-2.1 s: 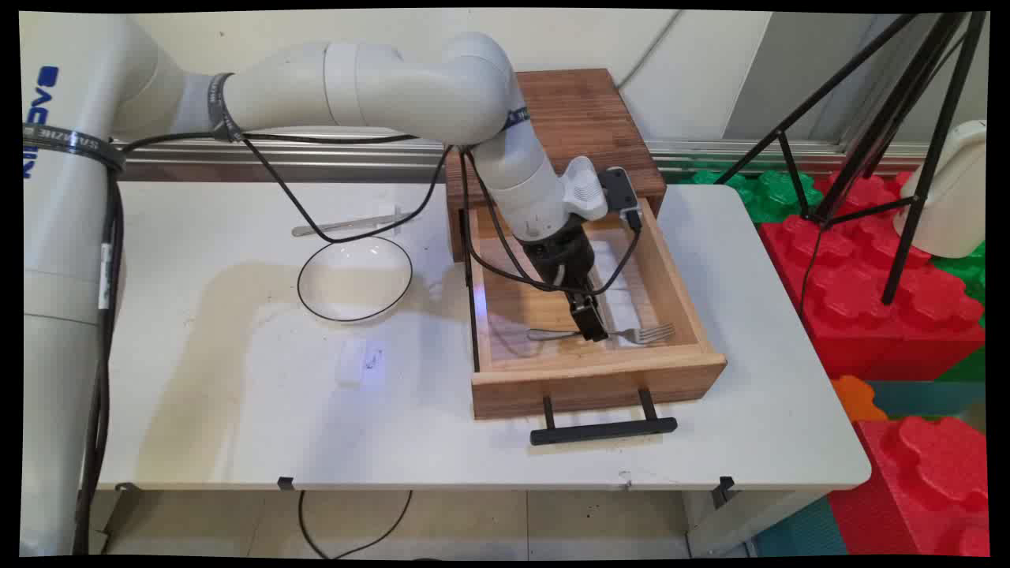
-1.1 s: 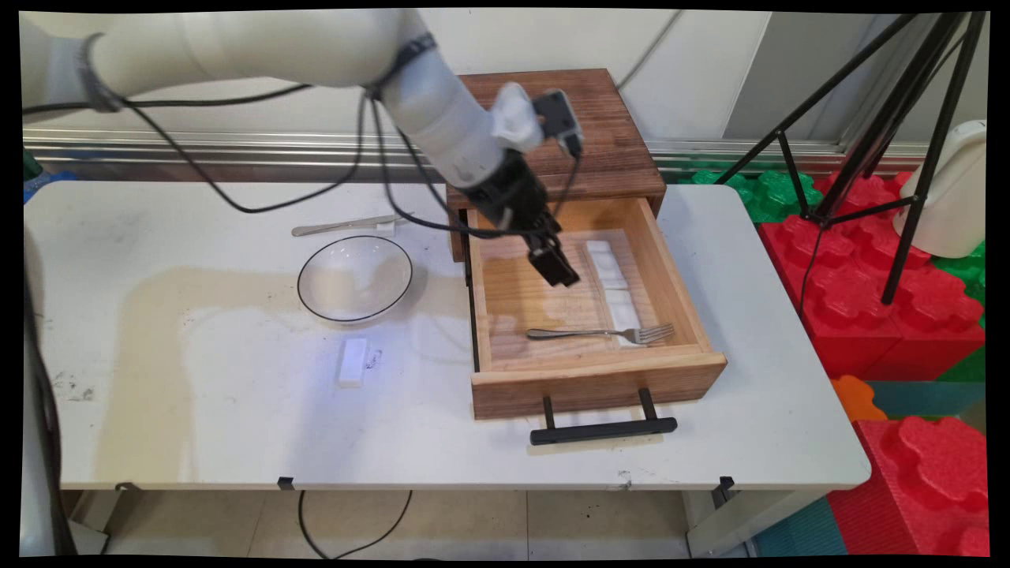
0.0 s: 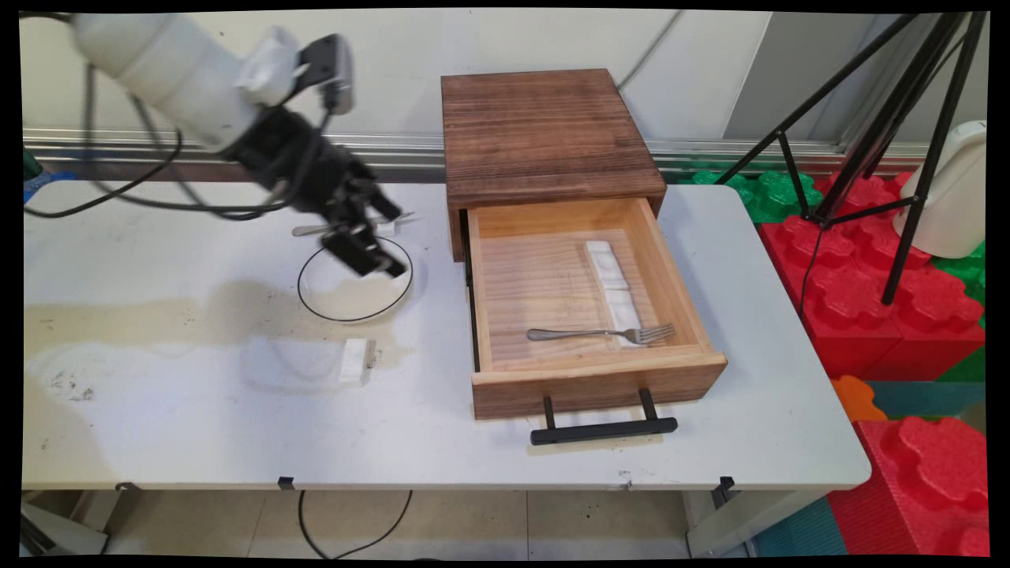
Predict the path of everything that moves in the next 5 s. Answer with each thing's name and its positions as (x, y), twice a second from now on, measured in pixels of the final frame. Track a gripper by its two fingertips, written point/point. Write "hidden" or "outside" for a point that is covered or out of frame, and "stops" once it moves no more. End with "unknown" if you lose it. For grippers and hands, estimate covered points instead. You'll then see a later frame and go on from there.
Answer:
black two-finger robot gripper: (396, 270)/(393, 213) (302, 309)/(309, 249) (238, 334)/(252, 271) (213, 338)/(228, 277) (188, 341)/(204, 282) (192, 325)/(200, 270) (220, 291)/(218, 242) (257, 258)/(248, 214) (292, 232)/(283, 192) (323, 218)/(315, 182) (340, 225)/(341, 187)

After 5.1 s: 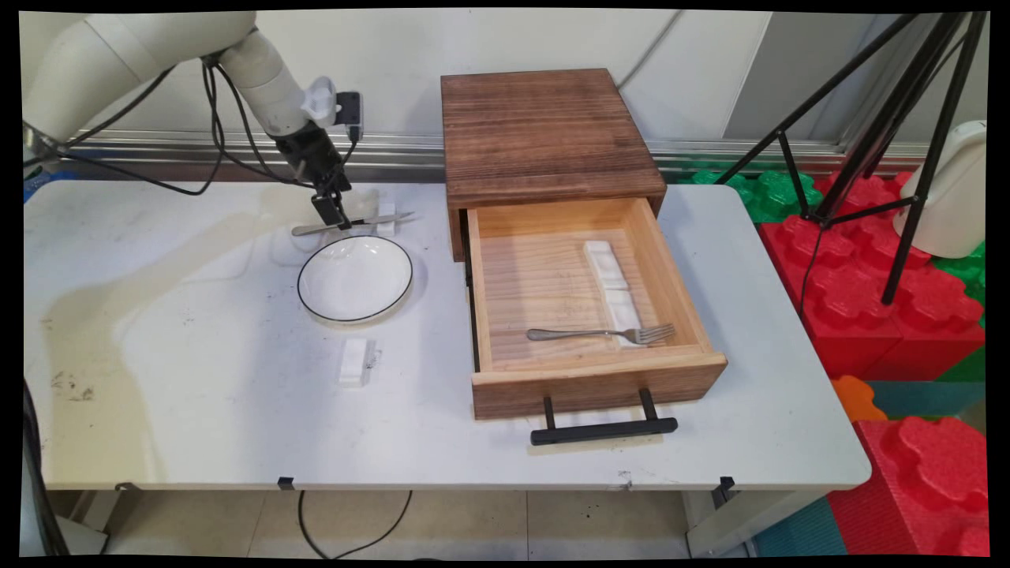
silver table knife: (353, 222) (353, 222) (352, 220) (342, 208) (320, 181) (332, 156) (366, 140) (440, 138) (515, 142) (577, 163) (595, 197)
black two-finger robot gripper: (342, 226)/(344, 188) (356, 232)/(360, 200) (363, 224)/(363, 215) (354, 211)/(354, 203) (336, 182)/(334, 175) (348, 160)/(346, 152) (382, 145)/(380, 137) (454, 143)/(452, 135) (527, 148)/(526, 138) (588, 169)/(586, 159) (606, 203)/(603, 193)

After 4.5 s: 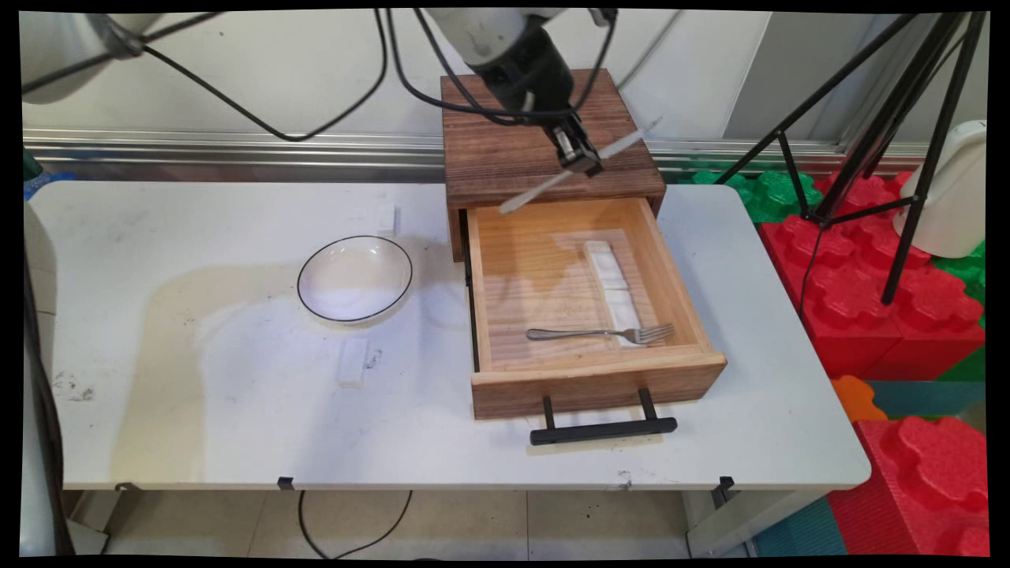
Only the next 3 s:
silver table knife: (581, 164) (596, 200) (599, 229) (585, 250) (574, 262) (568, 266) (563, 282)
black two-finger robot gripper: (592, 170)/(590, 161) (607, 205)/(604, 195) (610, 234)/(608, 224) (598, 255)/(596, 245) (585, 267)/(584, 257) (581, 272)/(579, 262) (579, 282)/(574, 256)

